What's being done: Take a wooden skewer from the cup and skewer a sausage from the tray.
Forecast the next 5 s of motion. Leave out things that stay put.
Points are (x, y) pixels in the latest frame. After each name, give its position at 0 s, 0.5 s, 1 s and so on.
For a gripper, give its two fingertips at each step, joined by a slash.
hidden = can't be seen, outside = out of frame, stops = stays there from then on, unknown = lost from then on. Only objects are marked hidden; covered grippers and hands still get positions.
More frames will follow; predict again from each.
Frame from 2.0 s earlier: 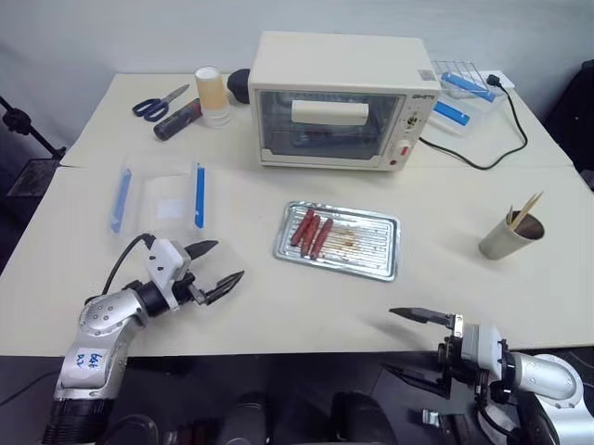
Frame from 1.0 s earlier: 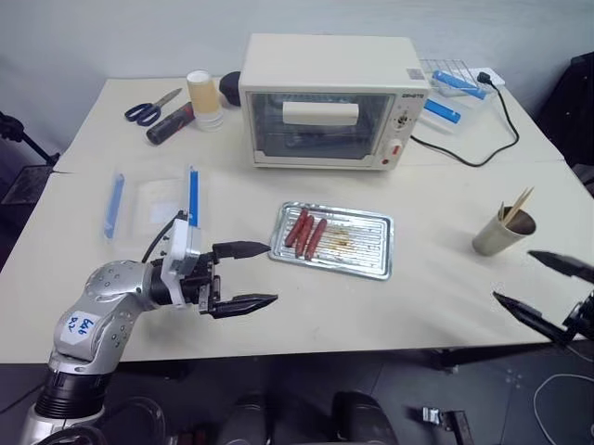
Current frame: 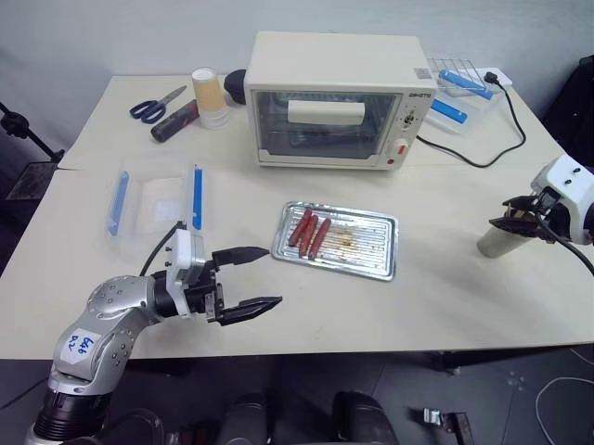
wooden skewer: (513, 220) (503, 211) (458, 171) (403, 179) (364, 178) (339, 187) (307, 197) (235, 228) (218, 237) stops
metal cup: (510, 235) (502, 236) (466, 245) (468, 250) (466, 250) (466, 250) (465, 249) (465, 249) (465, 249) (461, 247) (459, 247)
spare wooden skewers: (510, 222) (499, 227) (444, 253) (445, 257) (444, 257) (444, 257) (444, 257) (442, 257) hidden hidden hidden
left gripper: (270, 251)/(283, 299) (273, 244)/(287, 291) (285, 210)/(304, 255) (295, 203)/(316, 246) (329, 168)/(360, 205) (319, 184)/(336, 206) (296, 201)/(303, 210) (233, 228)/(237, 234) (217, 238)/(222, 242) stops
right gripper: (502, 203)/(488, 221) (492, 196)/(490, 201) (461, 143)/(460, 148) (412, 150)/(410, 154) (381, 147)/(378, 152) (389, 173)/(384, 184) (401, 207)/(393, 225) (373, 242)/(361, 274) (328, 224)/(311, 248) (327, 217)/(303, 238) (329, 215)/(306, 235)

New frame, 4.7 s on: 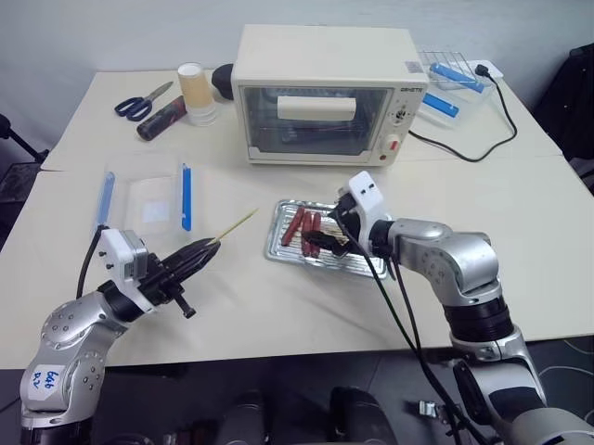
wooden skewer: (217, 238) (222, 237) (225, 236) (226, 236) (227, 240) (235, 258) (243, 276) (256, 285) (265, 289) (269, 292) (270, 293)
red sausage: (316, 235) (317, 235) (321, 235) (327, 235) (332, 236) (343, 244) (354, 252) (353, 268) (351, 276) (352, 279) (356, 276)
left gripper: (216, 238)/(221, 244) (221, 238)/(226, 243) (224, 237)/(229, 242) (226, 235)/(230, 241) (227, 239)/(232, 245) (235, 256)/(239, 262) (243, 273)/(246, 279) (255, 282)/(258, 289) (265, 286)/(267, 294) stops
right gripper: (328, 214)/(303, 235) (331, 215)/(308, 234) (332, 218)/(312, 238) (331, 226)/(317, 244) (332, 231)/(324, 243) (336, 239)/(331, 250) (341, 247)/(338, 257) (335, 263)/(337, 275) (332, 274)/(335, 286) (333, 277)/(336, 289) (338, 275)/(341, 287)

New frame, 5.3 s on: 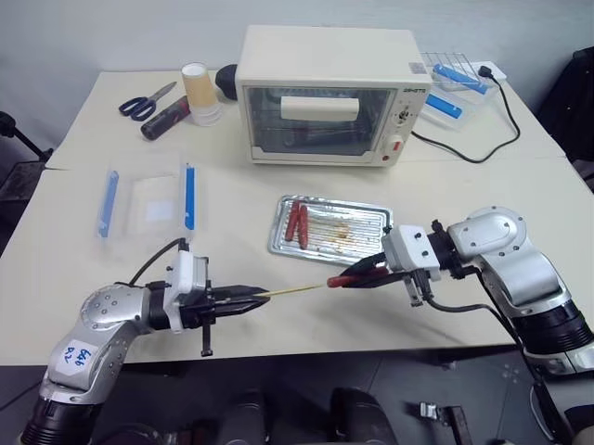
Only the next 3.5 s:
wooden skewer: (271, 294) (289, 291) (309, 284) (307, 281) (283, 283) (157, 201) (139, 187) (166, 205)
red sausage: (357, 276) (358, 279) (363, 278) (357, 276) (334, 275) (180, 160) (146, 155) (162, 185)
left gripper: (269, 291)/(271, 299) (287, 288)/(289, 295) (306, 281)/(307, 289) (304, 278)/(305, 286) (280, 281)/(281, 288) (153, 206)/(160, 206) (135, 194)/(143, 193) (146, 191)/(177, 206)
right gripper: (339, 274)/(342, 286) (338, 278)/(342, 290) (344, 276)/(347, 288) (347, 269)/(352, 291) (346, 256)/(359, 304) (382, 199)/(376, 256) (384, 194)/(372, 253) (381, 207)/(370, 267)

